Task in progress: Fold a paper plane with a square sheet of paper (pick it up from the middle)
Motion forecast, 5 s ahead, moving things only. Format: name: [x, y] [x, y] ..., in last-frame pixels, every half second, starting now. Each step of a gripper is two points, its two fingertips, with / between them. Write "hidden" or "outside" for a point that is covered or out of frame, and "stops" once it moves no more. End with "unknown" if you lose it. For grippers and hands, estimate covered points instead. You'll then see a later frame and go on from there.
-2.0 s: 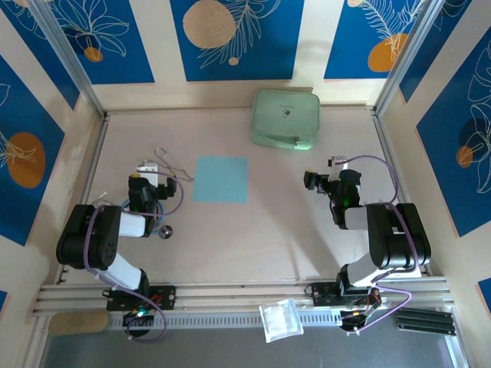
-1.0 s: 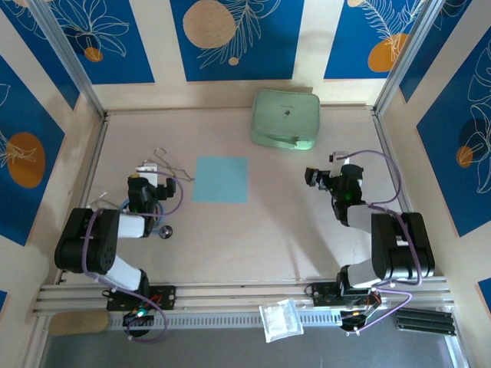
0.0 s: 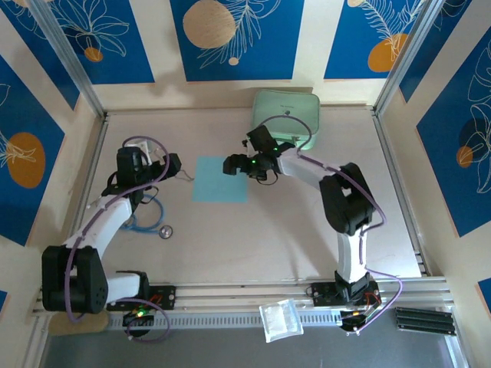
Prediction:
light blue paper sheet: [221, 179] [221, 179] [236, 189] [249, 202] [249, 202] [249, 202] [249, 202] [249, 202] [252, 201] [263, 184] [254, 194]
robot's left gripper: [153, 167]/[176, 159] [161, 164]/[182, 156] [175, 164]/[196, 155] [211, 167]/[235, 162] [241, 194]/[267, 196] [240, 198]/[263, 199] [241, 201]/[262, 202] [242, 201]/[260, 202] [248, 199]/[257, 200] [258, 180]/[264, 178] [245, 194]/[251, 191]
robot's right gripper: [228, 171]/[249, 174] [222, 177]/[243, 181] [238, 187]/[259, 191] [257, 176]/[280, 185] [291, 163]/[312, 177] [292, 166]/[313, 180] [293, 168]/[314, 182] [293, 168]/[314, 182] [293, 168]/[314, 182] [292, 161]/[310, 175] [267, 177]/[278, 183]

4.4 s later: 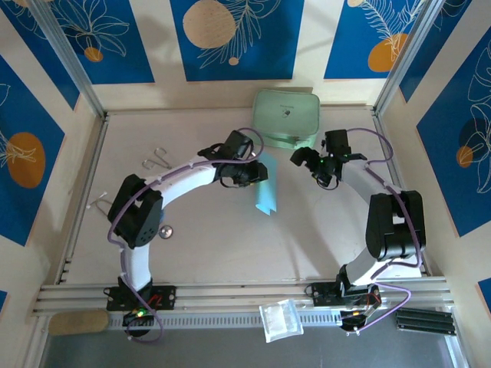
light blue paper sheet: [265, 181] [255, 194] [253, 196] stops
robot's left gripper: [259, 180]/[265, 178] [246, 192]/[252, 189] [243, 196]/[249, 194] [242, 196]/[249, 193] [237, 198]/[248, 193] stops
robot's right gripper: [295, 162]/[313, 176] [271, 172]/[284, 181] [261, 187]/[265, 189] [260, 193]/[263, 194] [261, 193]/[263, 194] [262, 180]/[268, 184] [282, 180]/[288, 184] [290, 176]/[296, 181] [288, 175]/[294, 180] [266, 184]/[270, 187] [259, 192]/[262, 193]

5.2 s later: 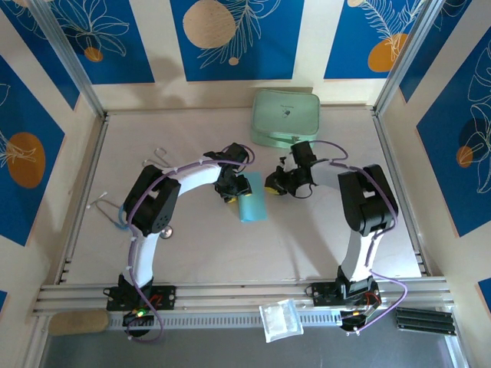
robot's left gripper: [236, 201]/[247, 197] [236, 201]/[247, 198] [236, 202]/[247, 198] [235, 203]/[247, 199] [234, 197]/[247, 192] [250, 185]/[253, 184] [246, 201]/[248, 200] [243, 201]/[244, 200] [240, 195]/[242, 194] [243, 208]/[244, 208] [243, 206]/[244, 206]
robot's right gripper: [265, 187]/[268, 189] [271, 182]/[273, 183] [259, 188]/[261, 189] [258, 196]/[259, 197] stops

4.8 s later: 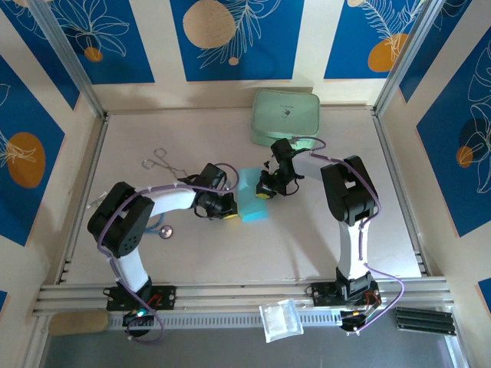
robot's left gripper: [235, 215]/[237, 214] [250, 209]/[251, 208] [244, 220]/[245, 219] [248, 202]/[248, 201] [247, 191]/[248, 191] [236, 192]/[237, 192] [245, 182]/[246, 182] [242, 186]/[242, 186] [236, 175]/[236, 175] [240, 176]/[240, 176] [231, 175]/[231, 175]

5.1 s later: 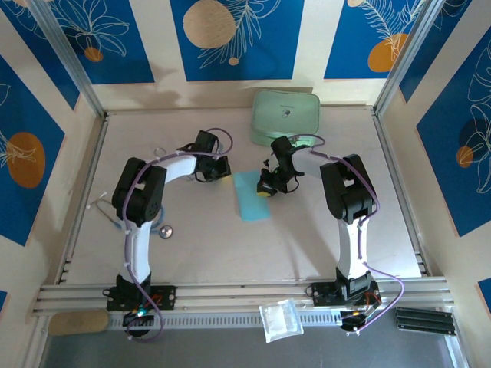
robot's left gripper: [228, 174]/[229, 174] [228, 166]/[229, 166] [230, 183]/[231, 183] [231, 184]/[231, 184] [234, 182]/[234, 182] [234, 182]/[234, 182] [233, 183]/[234, 183] [233, 182]/[235, 182] [227, 180]/[232, 176] [226, 182]/[230, 179] [222, 176]/[228, 173]
robot's right gripper: [261, 195]/[261, 195] [256, 191]/[256, 191] [249, 189]/[249, 189] [245, 189]/[245, 189] [241, 196]/[242, 196] [241, 200]/[241, 200] [247, 205]/[247, 205] [257, 216]/[257, 216] [252, 186]/[254, 186] [255, 188]/[257, 188] [256, 192]/[258, 192]

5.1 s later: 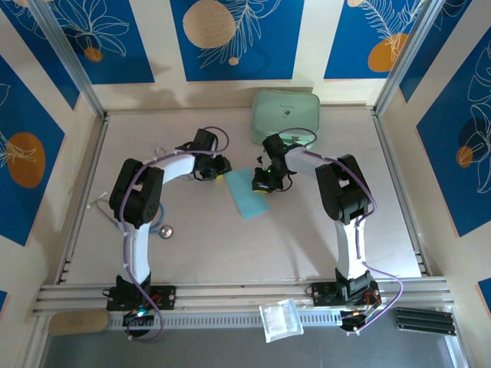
robot's left gripper: [222, 174]/[228, 171] [232, 176]/[236, 174] [232, 179]/[235, 178] [225, 169]/[230, 166] [236, 187]/[239, 185] [235, 181]/[239, 180] [238, 184]/[242, 183] [234, 192]/[236, 191] stops
robot's right gripper: [256, 192]/[258, 192] [258, 195]/[259, 195] [259, 194]/[260, 195] [257, 189]/[261, 192] [270, 187]/[277, 192] [270, 192]/[278, 198] [270, 194]/[278, 200] [266, 198]/[272, 202] [261, 205]/[267, 208] stops

